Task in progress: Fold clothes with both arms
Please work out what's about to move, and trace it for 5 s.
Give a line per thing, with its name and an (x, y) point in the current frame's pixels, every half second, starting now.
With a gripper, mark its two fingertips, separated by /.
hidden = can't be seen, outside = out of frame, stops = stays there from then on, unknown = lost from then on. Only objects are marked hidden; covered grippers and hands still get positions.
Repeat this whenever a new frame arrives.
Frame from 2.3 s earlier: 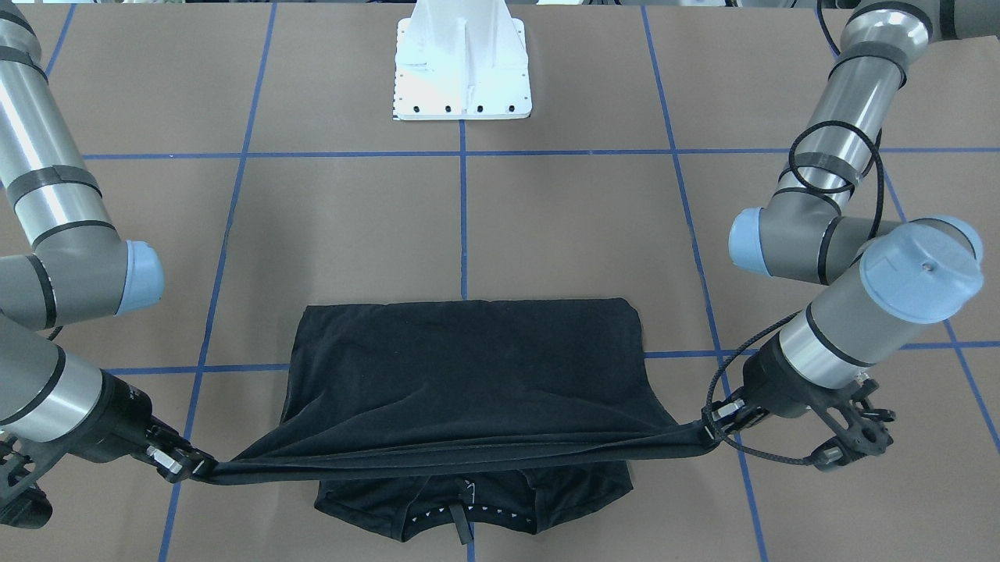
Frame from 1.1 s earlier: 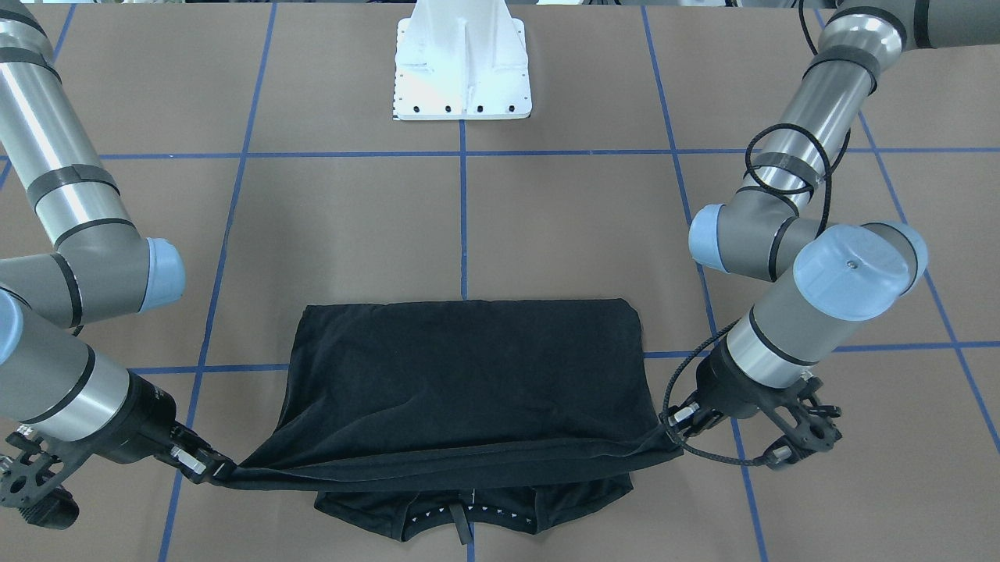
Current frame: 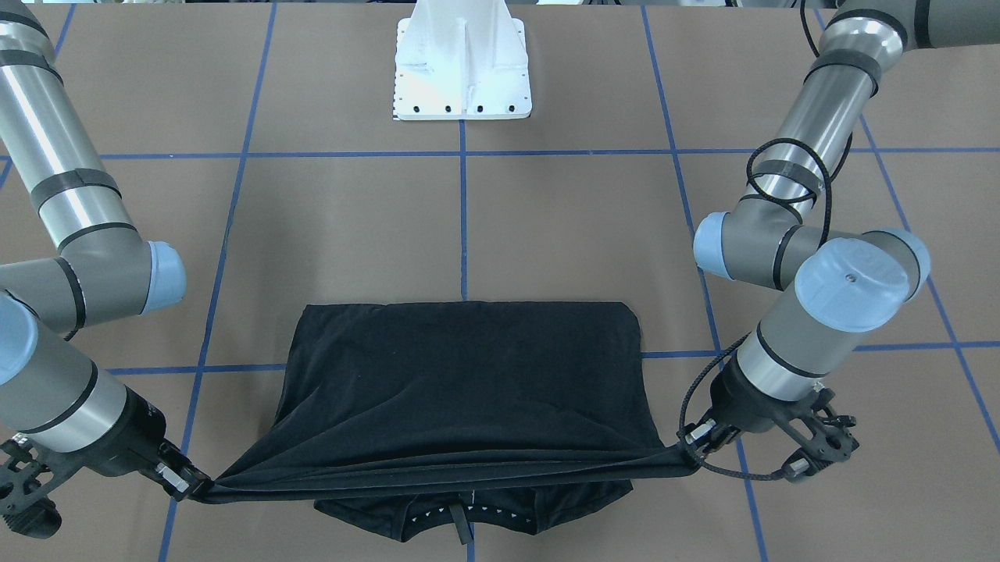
robot's left gripper: (689, 463)/(688, 463) (690, 464)/(689, 465) (687, 469)/(686, 469) (690, 472)/(689, 472) (697, 476)/(696, 477) (703, 490)/(702, 490) (703, 481)/(702, 481) (720, 467)/(720, 467) (715, 466)/(714, 466) (703, 467)/(702, 467) (697, 468)/(696, 469)
robot's right gripper: (212, 491)/(211, 490) (219, 495)/(218, 494) (246, 491)/(245, 489) (239, 489)/(238, 488) (230, 497)/(229, 496) (251, 504)/(249, 503) (244, 507)/(242, 506) (229, 501)/(228, 500) (232, 503)/(230, 503) (248, 502)/(247, 501) (266, 497)/(257, 494)

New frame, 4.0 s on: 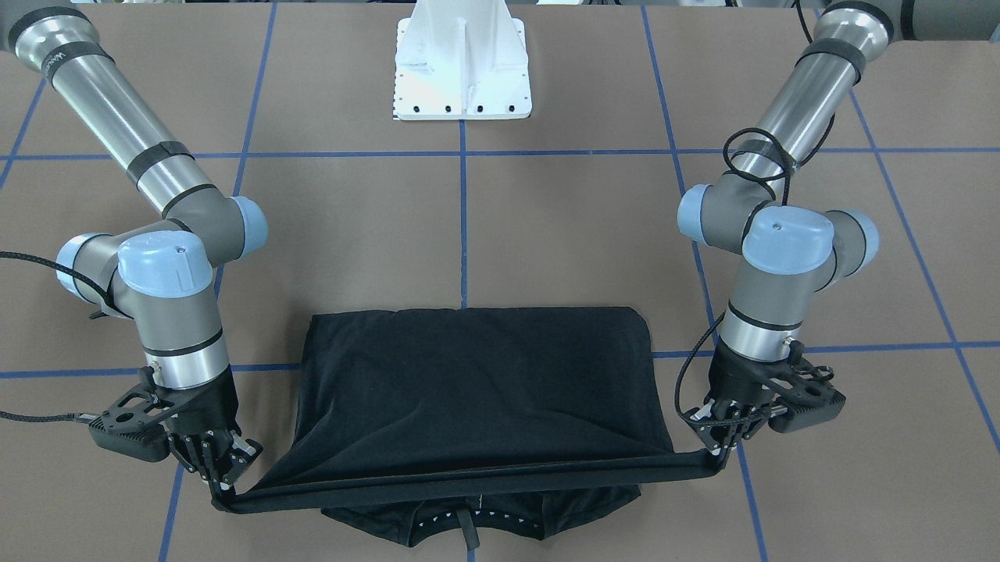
robot's left gripper: (715, 466)/(714, 466) (703, 467)/(703, 467) (697, 468)/(696, 469) (710, 460)/(682, 469) (716, 432)/(662, 449) (717, 404)/(662, 418) (715, 396)/(660, 408) stops
robot's right gripper: (232, 503)/(230, 503) (248, 502)/(247, 501) (266, 497)/(257, 494) (273, 500)/(225, 487) (287, 463)/(232, 450) (329, 377)/(274, 364) (339, 332)/(288, 322) (352, 314)/(309, 307) (338, 306)/(333, 306) (335, 299)/(334, 299) (334, 314)/(299, 310)

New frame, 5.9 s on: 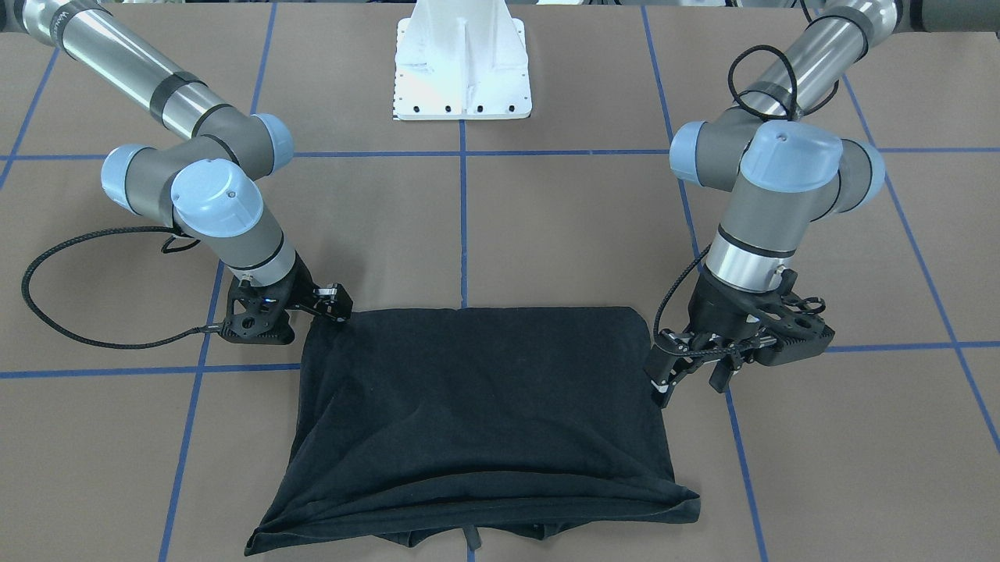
black shirt: (477, 423) (477, 423) (466, 406) (449, 342) (450, 284) (460, 255) (471, 225) stops
robot's left gripper: (714, 392)/(660, 404) (714, 392)/(660, 404) (713, 391)/(658, 404) (712, 390)/(657, 402) (708, 386)/(654, 397) (704, 382)/(650, 392) (681, 310)/(631, 312) (622, 255)/(575, 252) (606, 264)/(560, 263) (606, 271)/(565, 272) (610, 276)/(570, 277)
robot's right gripper: (349, 327)/(301, 327) (341, 333)/(325, 333) (341, 301)/(339, 301) (365, 183)/(363, 184) (452, 64)/(450, 64) (474, 63)/(445, 69) (459, 119)/(410, 125) (434, 165)/(382, 174) (427, 182)/(374, 192) stops

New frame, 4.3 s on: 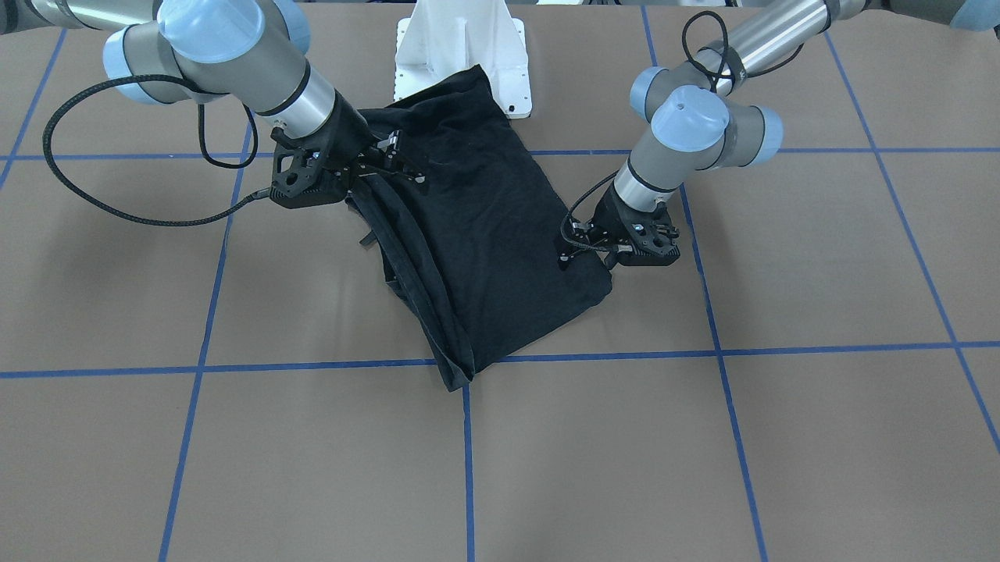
black shirt: (472, 223) (472, 223) (473, 225) (483, 249) (494, 273) (505, 297) (518, 316) (530, 333) stops
robot's left gripper: (604, 270)/(562, 270) (609, 274)/(568, 275) (607, 277)/(571, 279) (587, 279)/(584, 280) (602, 313)/(600, 313) (599, 397)/(597, 398) (625, 430)/(623, 431) (637, 434)/(614, 443) (653, 424)/(601, 441) stops
robot's right gripper: (427, 184)/(373, 194) (427, 184)/(374, 194) (426, 184)/(373, 194) (425, 185)/(371, 195) (419, 187)/(365, 197) (407, 198)/(353, 207) (401, 207)/(347, 216) (418, 217)/(364, 227) (428, 218)/(377, 235) (431, 239)/(387, 256) (440, 252)/(415, 261)

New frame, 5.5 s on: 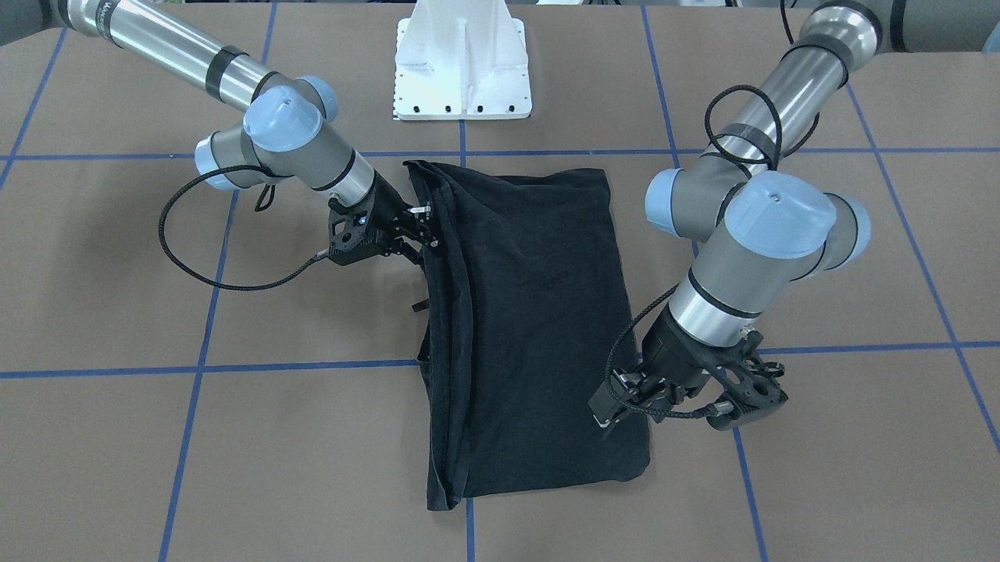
robot's left gripper: (651, 419)/(597, 434) (650, 415)/(595, 430) (650, 414)/(596, 429) (652, 413)/(598, 428) (652, 413)/(598, 428) (652, 412)/(598, 428) (651, 412)/(597, 427) (652, 412)/(598, 428) (656, 401)/(602, 417) (660, 379)/(607, 392) (653, 345)/(594, 346)
robot's right gripper: (447, 245)/(427, 253) (444, 244)/(425, 251) (442, 245)/(428, 250) (439, 247)/(432, 249) (432, 246)/(431, 246) (418, 244)/(418, 245) (414, 241)/(411, 241) (423, 242)/(390, 254) (412, 259)/(366, 273) (421, 275)/(372, 289) (424, 279)/(374, 293)

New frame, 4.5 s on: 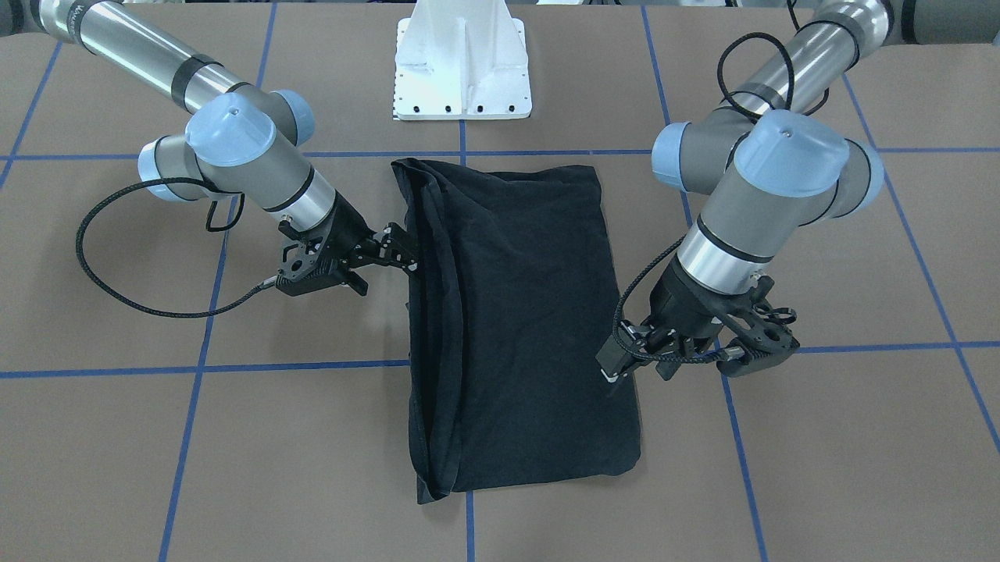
robot's left gripper: (659, 377)/(605, 390) (653, 338)/(594, 337) (654, 290)/(594, 276) (643, 281)/(579, 262) (641, 280)/(575, 260) (647, 282)/(581, 261) (653, 283)/(586, 263) (663, 286)/(596, 266) stops
robot's right gripper: (422, 275)/(372, 289) (424, 280)/(374, 293) (439, 312)/(388, 322) (436, 359)/(385, 368) (421, 400)/(378, 407) (425, 418)/(394, 422) (418, 422)/(410, 423) (421, 429)/(405, 431) (424, 456)/(410, 458) (432, 462)/(408, 464) (416, 467)/(398, 469)

